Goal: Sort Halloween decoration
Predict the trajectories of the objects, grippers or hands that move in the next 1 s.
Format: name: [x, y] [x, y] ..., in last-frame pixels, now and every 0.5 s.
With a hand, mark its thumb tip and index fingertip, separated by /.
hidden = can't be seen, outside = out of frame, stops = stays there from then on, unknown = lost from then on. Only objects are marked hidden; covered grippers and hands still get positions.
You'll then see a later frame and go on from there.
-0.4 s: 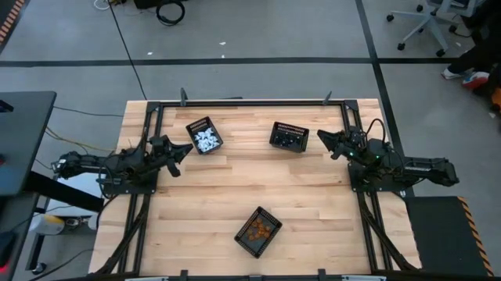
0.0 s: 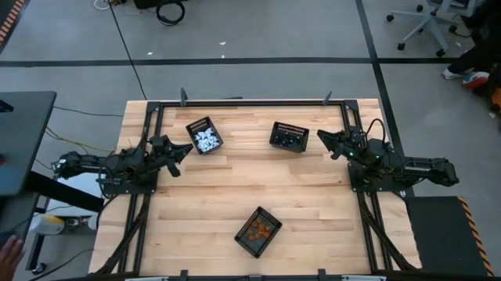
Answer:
hand: [1, 244]/[14, 236] [2, 233]/[16, 233] [2, 235]/[16, 235]

